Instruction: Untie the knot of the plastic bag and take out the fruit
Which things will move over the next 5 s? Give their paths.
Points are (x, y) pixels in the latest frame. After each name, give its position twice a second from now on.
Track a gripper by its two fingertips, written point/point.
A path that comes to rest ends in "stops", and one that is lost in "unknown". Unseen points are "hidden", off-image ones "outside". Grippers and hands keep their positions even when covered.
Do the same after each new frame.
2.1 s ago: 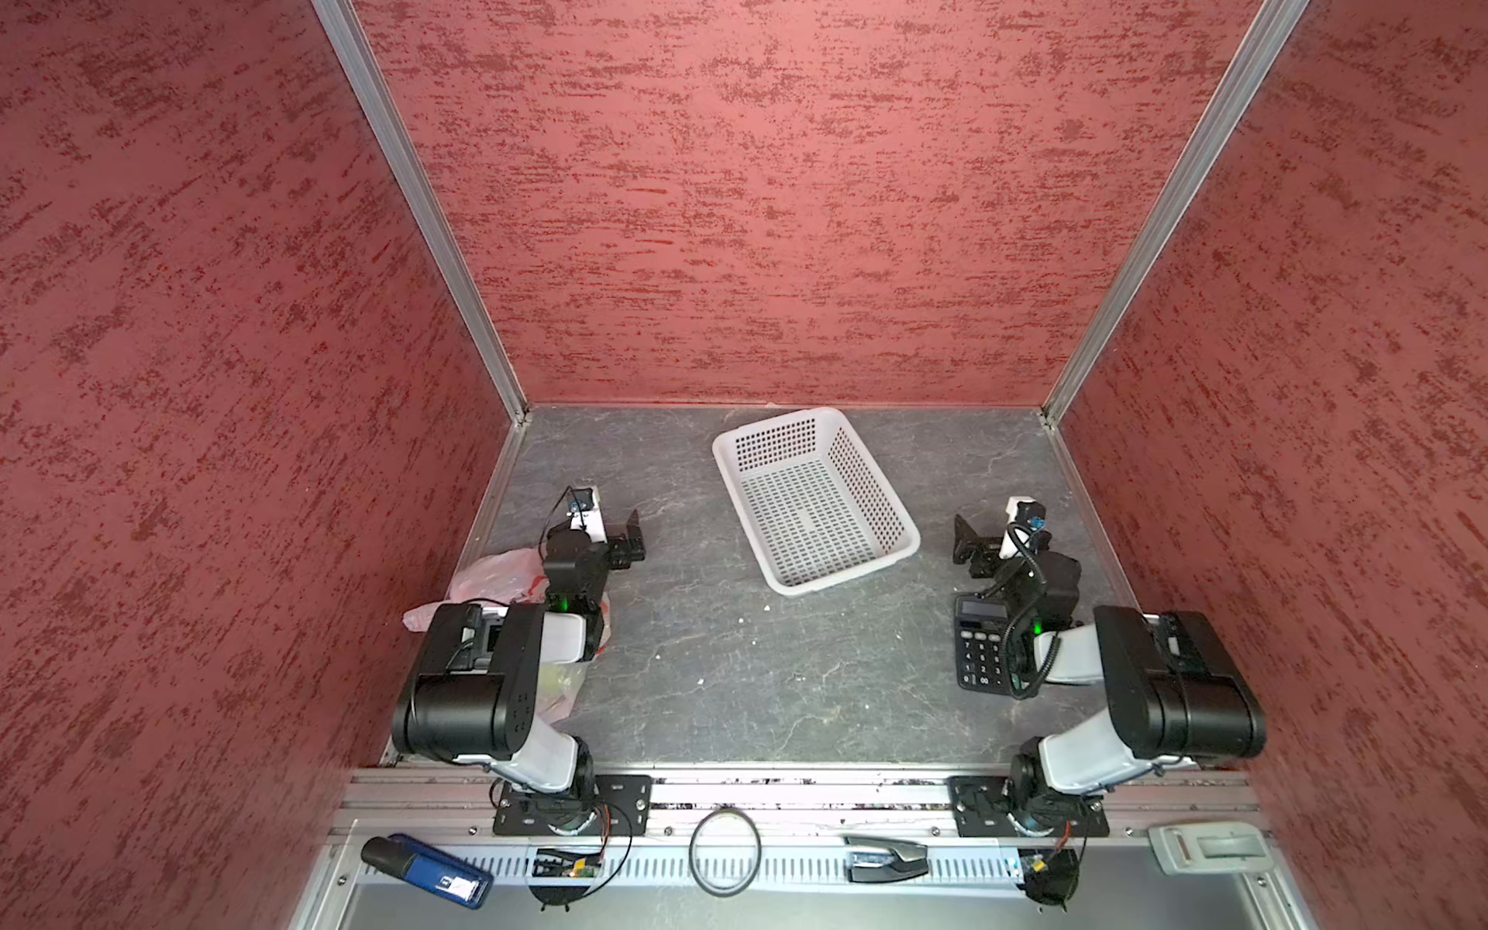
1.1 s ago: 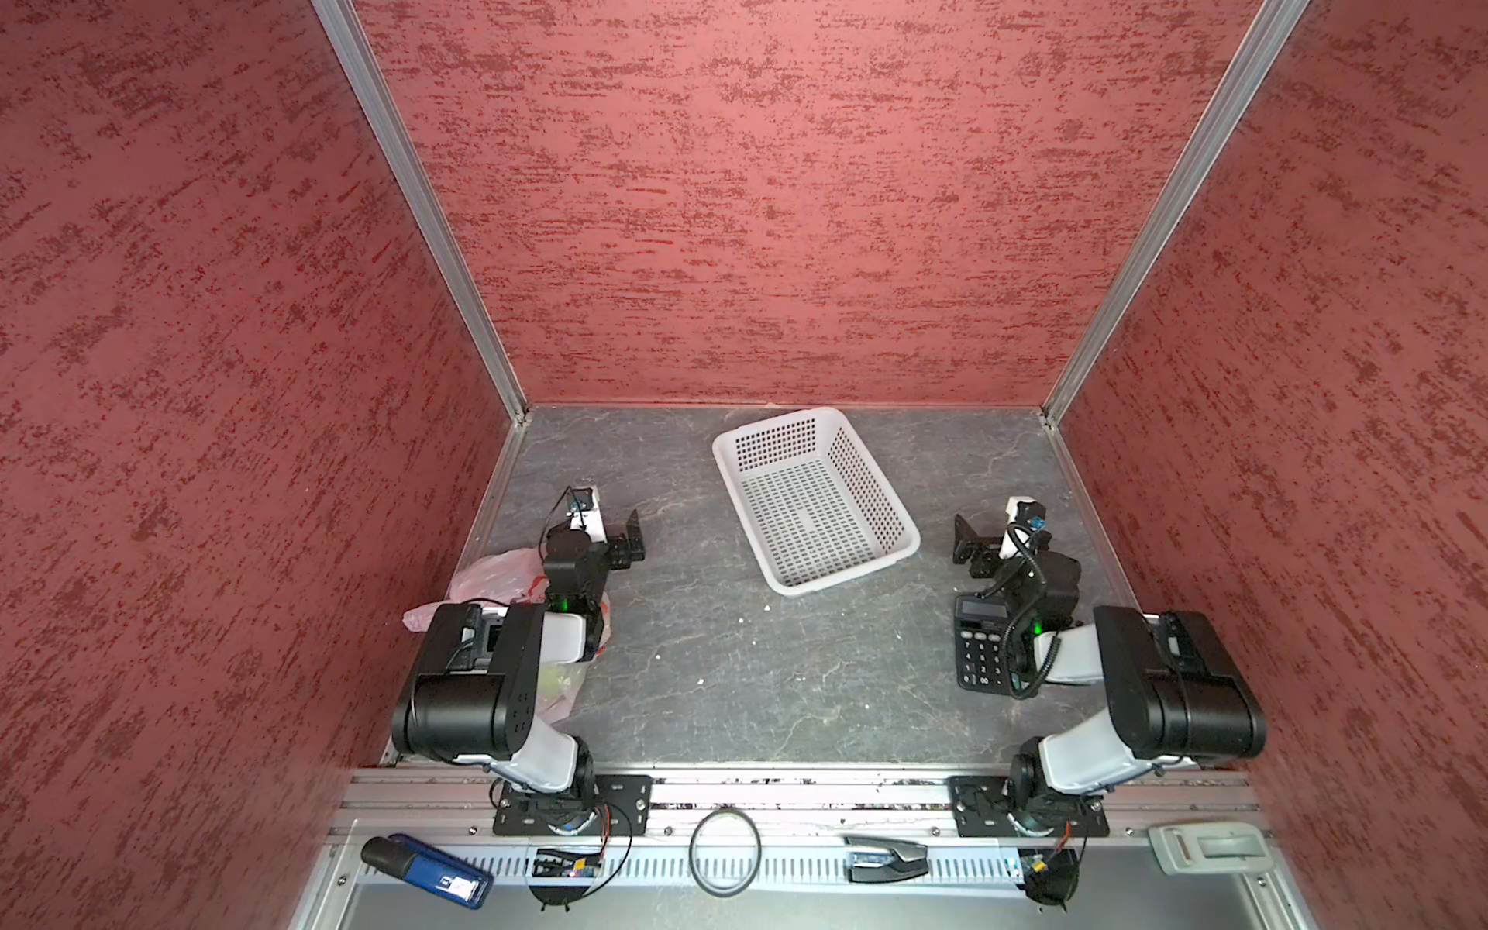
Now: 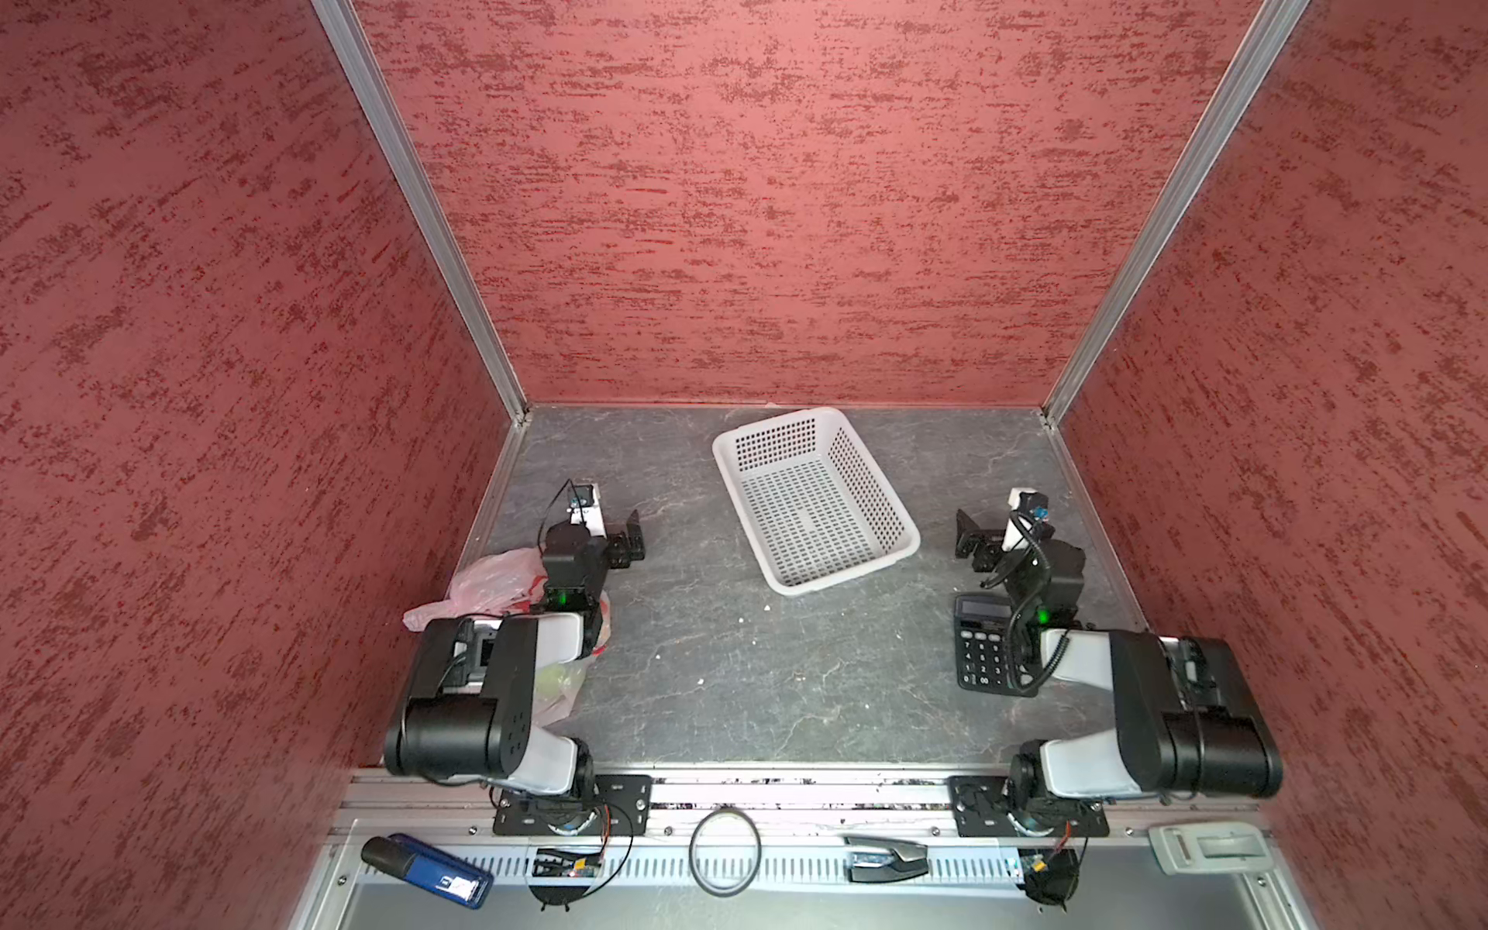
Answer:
white plastic basket: (814, 498) (814, 498) (814, 498) (821, 491) (846, 479) (924, 467) (1002, 456) stops
robot's left gripper: (580, 515)/(635, 512) (614, 490)/(670, 490) (636, 514)/(683, 504) (638, 525)/(684, 514) (656, 530)/(702, 521) (665, 528)/(711, 520) (667, 525)/(713, 517) (669, 525)/(716, 517) (588, 550)/(642, 519) (479, 632)/(520, 577) (469, 664)/(498, 607)
robot's right gripper: (960, 510)/(1014, 509) (850, 447)/(901, 436) (726, 515)/(762, 497) (739, 524)/(757, 517) (780, 500)/(785, 498) (870, 466)/(876, 464) (925, 457)/(931, 457) (932, 462)/(946, 460) (902, 445)/(944, 438) (843, 461)/(889, 450) (834, 448)/(882, 436)

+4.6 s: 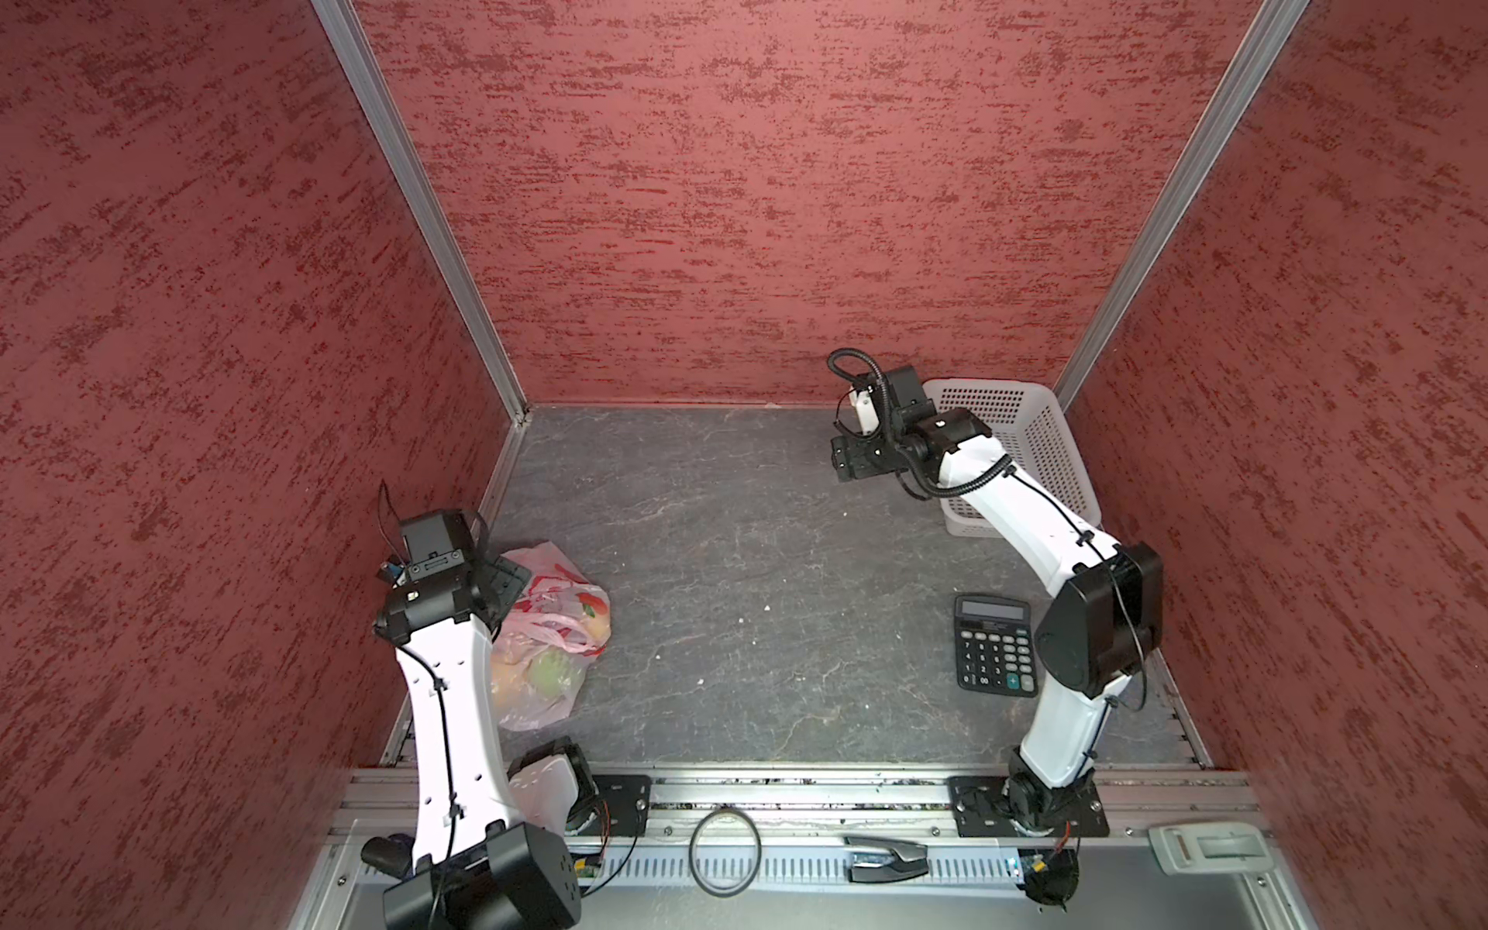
pink plastic bag of fruit: (532, 635) (532, 635) (537, 629) (553, 624) (615, 611) (740, 570) (800, 559) stops
robot's left gripper: (468, 641)/(507, 582) (469, 655)/(498, 601) (475, 634)/(500, 595) (511, 607)/(512, 606) (598, 581)/(599, 580) (743, 530)/(744, 530) (811, 534)/(815, 534) (774, 501)/(808, 505) (757, 525)/(789, 535) (771, 532)/(788, 542) (783, 550)/(784, 551)
robot's right gripper: (837, 459)/(884, 447) (833, 450)/(881, 438) (831, 451)/(880, 441) (830, 454)/(878, 444) (835, 482)/(882, 473) (868, 496)/(917, 492) (881, 507)/(932, 505) (861, 503)/(908, 497) (832, 505)/(875, 495) (832, 505)/(875, 495) (819, 515)/(860, 503)

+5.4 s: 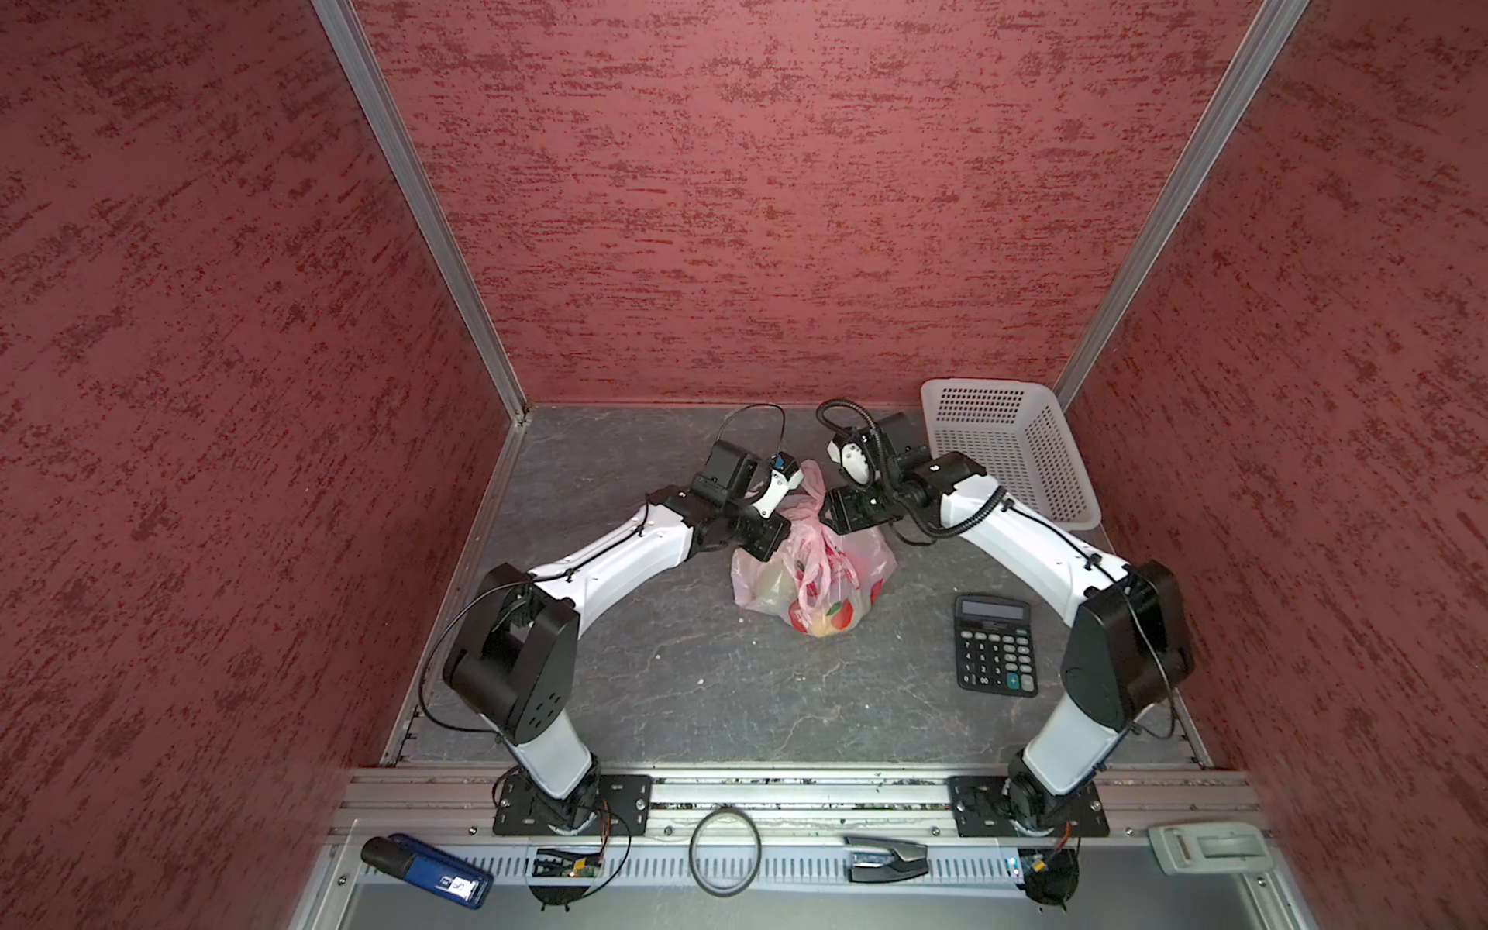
robot's left gripper: (788, 533)/(789, 534) (786, 537)/(787, 537) (766, 535)/(767, 536) (701, 530)/(702, 530) (693, 536)/(694, 536) (715, 538)/(716, 538) (716, 525)/(716, 525) (716, 523)/(716, 524) (702, 525)/(704, 525) (680, 516)/(727, 524) (772, 519)/(815, 549)
robot's right gripper: (821, 517)/(849, 508) (823, 512)/(835, 509) (837, 506)/(838, 506) (921, 517)/(921, 517) (925, 521)/(925, 521) (910, 508)/(936, 512) (843, 517)/(885, 489) (848, 514)/(880, 486) (883, 488)/(883, 487) (890, 487)/(890, 487) (875, 478)/(876, 478)

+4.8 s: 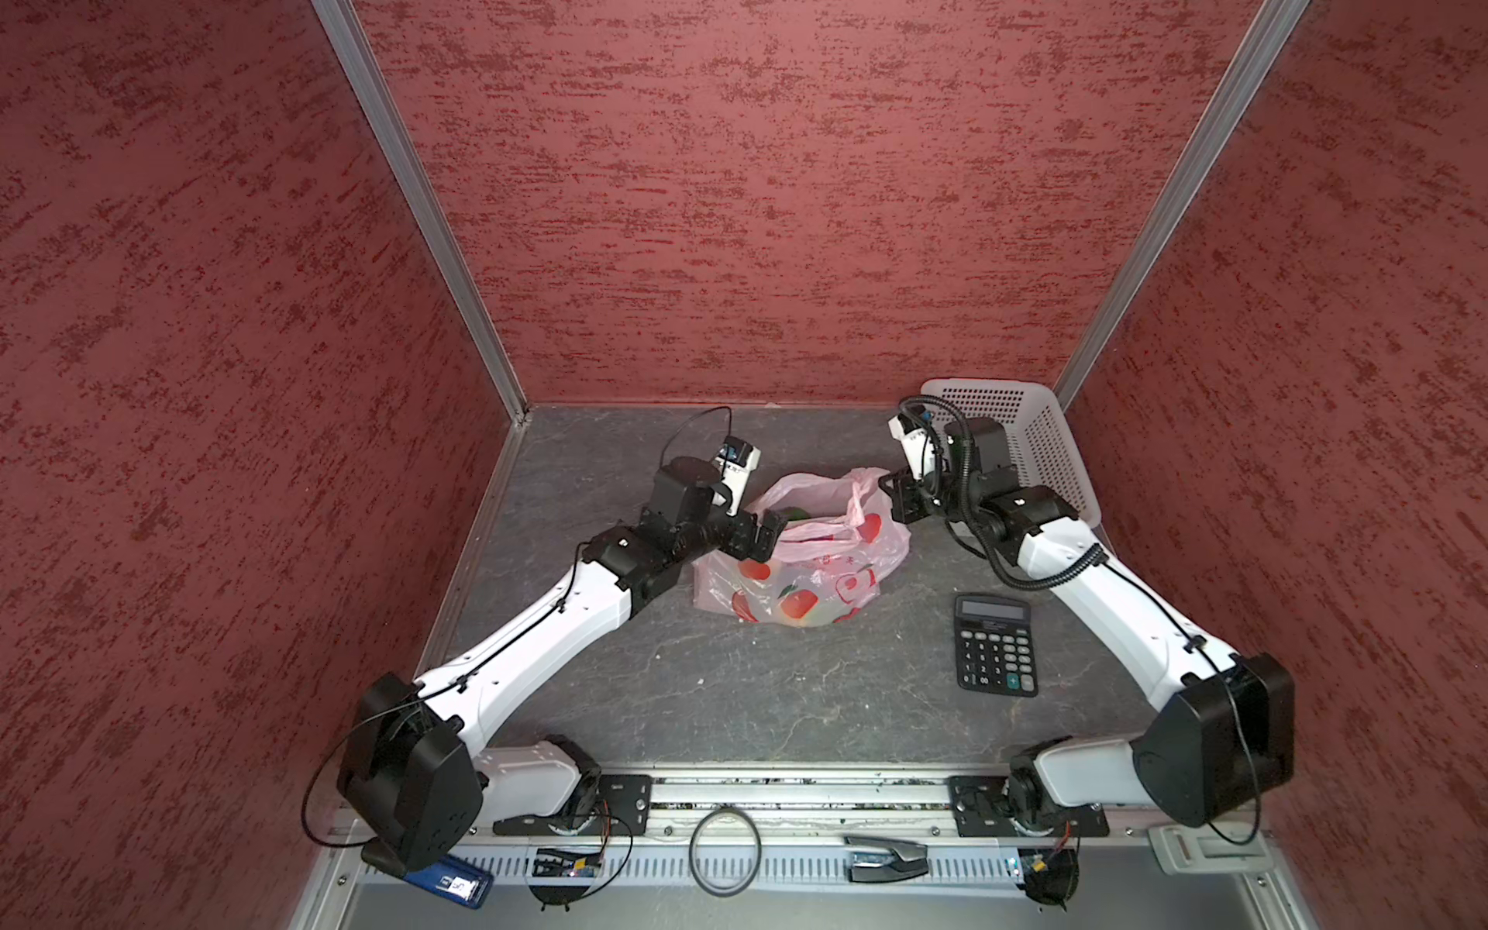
robot's left gripper: (733, 494)/(785, 518) (789, 538)/(820, 561) (818, 535)/(844, 559) (819, 532)/(830, 544) (791, 538)/(792, 538) (720, 513)/(721, 514) (706, 566)/(707, 566) (708, 550)/(709, 550) (708, 545)/(709, 545) (693, 537)/(694, 537) (658, 531)/(709, 540)
robot's right gripper: (880, 481)/(880, 481) (873, 479)/(874, 479) (873, 476)/(873, 476) (873, 475)/(873, 475) (878, 478)/(878, 478) (880, 540)/(880, 540) (866, 610)/(867, 610) (841, 539)/(880, 522) (801, 515)/(839, 489) (795, 530)/(804, 524) (835, 460)/(835, 460)

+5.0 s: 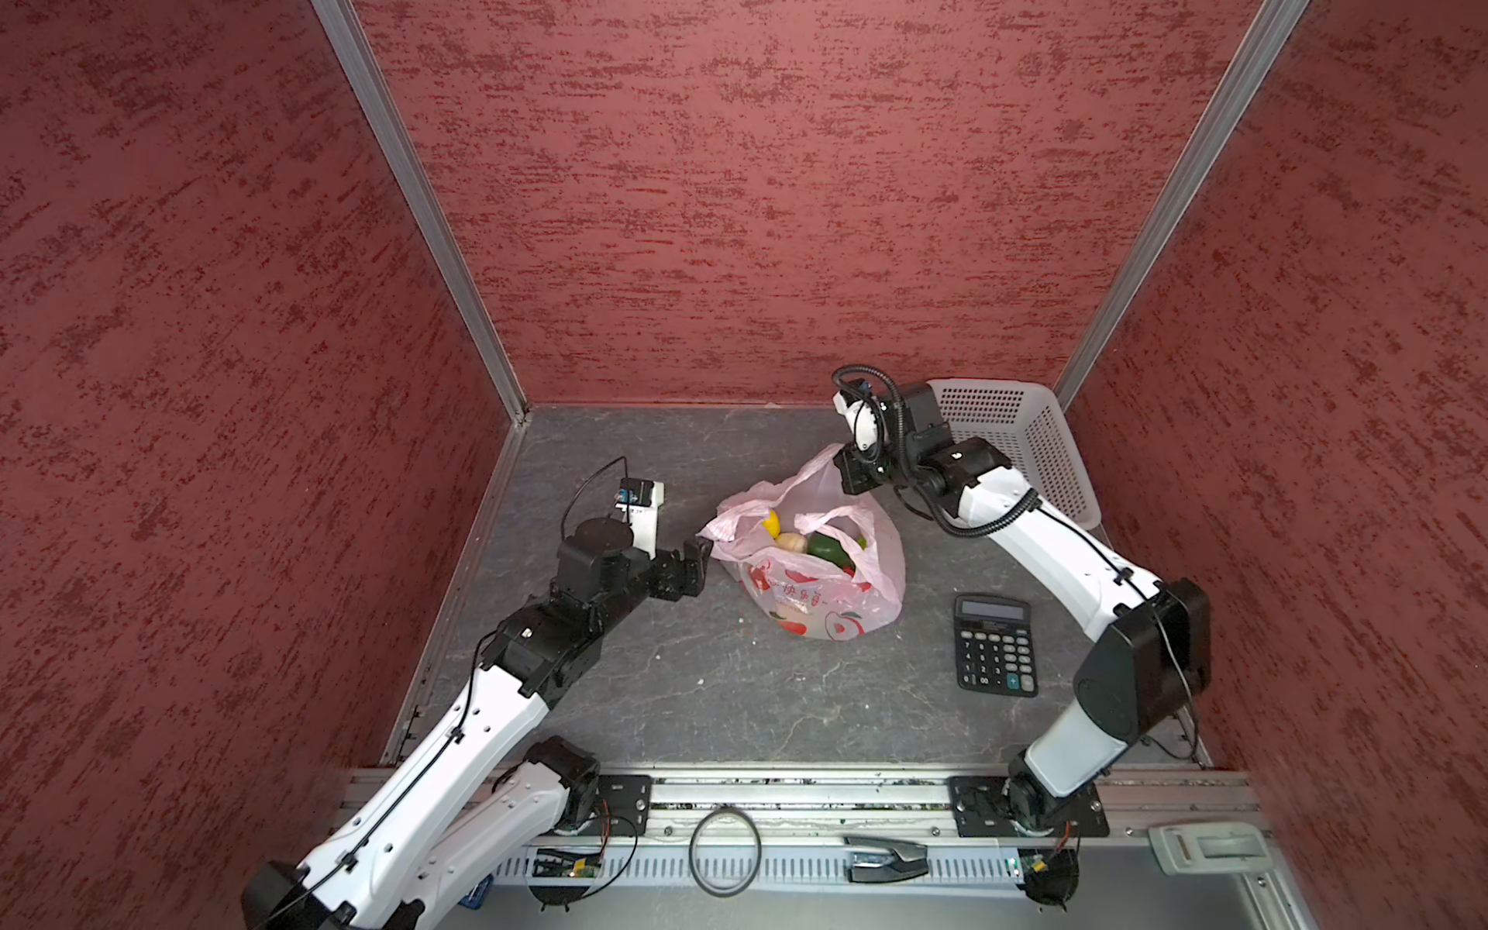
pink plastic bag of fruit: (811, 551) (818, 549) (815, 547) (817, 545) (814, 542) (795, 539) (779, 544) (784, 546) (784, 555) (786, 571) (797, 572)
robot's left gripper: (656, 530)/(711, 540) (646, 500)/(708, 513) (687, 484)/(741, 492) (764, 494)/(812, 512) (723, 495)/(779, 509) (656, 491)/(698, 491) (680, 511)/(681, 511) (702, 526)/(703, 526) (700, 529)/(702, 529) (695, 531)/(696, 531) (699, 546)/(700, 546)
robot's right gripper: (835, 459)/(836, 459) (833, 465)/(834, 465) (819, 457)/(819, 457) (816, 453)/(816, 453) (808, 453)/(808, 453) (803, 460)/(803, 460) (809, 464)/(809, 464) (814, 452)/(849, 437) (752, 499)/(780, 481) (802, 589)/(834, 566) (859, 558)/(908, 541)

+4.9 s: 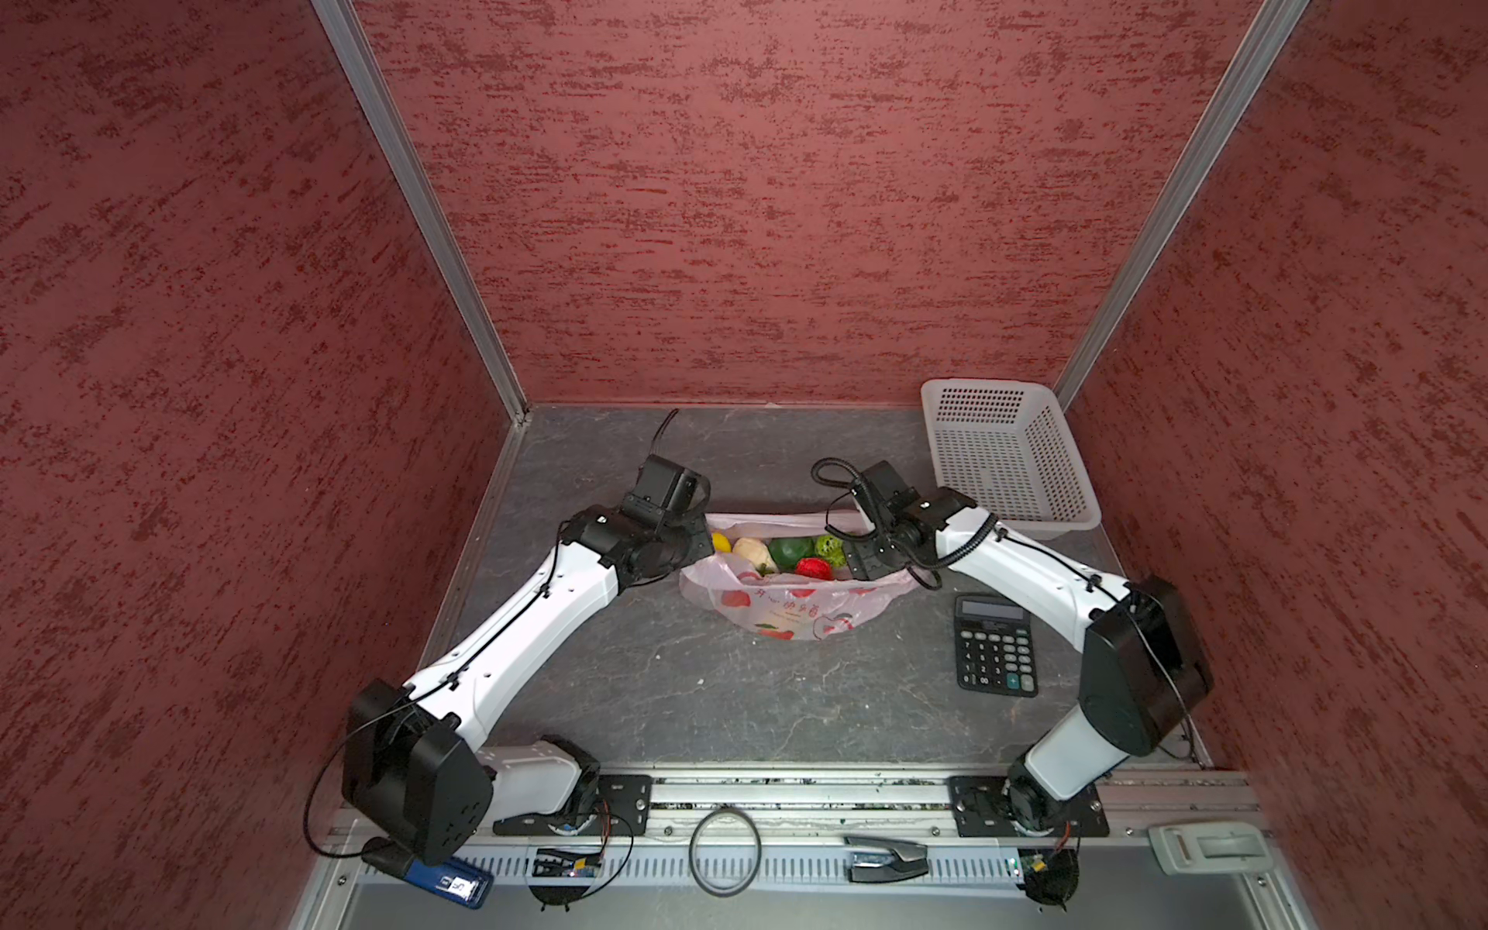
pink plastic bag of fruit: (795, 574) (802, 565) (799, 568) (795, 561) (793, 550) (796, 546) (799, 560) (794, 585) (786, 607) (787, 620) (794, 624)
robot's left gripper: (693, 542)/(694, 542) (716, 548)/(717, 548) (722, 544)/(723, 544) (732, 562)/(733, 562) (725, 546)/(726, 546) (726, 546)/(727, 545) (722, 548)/(724, 548) (703, 588)/(704, 588) (687, 610)/(688, 610) (685, 644)/(687, 644) (701, 660)/(702, 660)
robot's right gripper: (858, 566)/(905, 547) (809, 560)/(857, 543) (770, 555)/(813, 539) (774, 468)/(824, 463) (763, 515)/(810, 494) (756, 572)/(788, 550) (781, 629)/(809, 608) (786, 689)/(827, 665) (739, 643)/(786, 627) (798, 686)/(855, 676) (816, 650)/(874, 653)

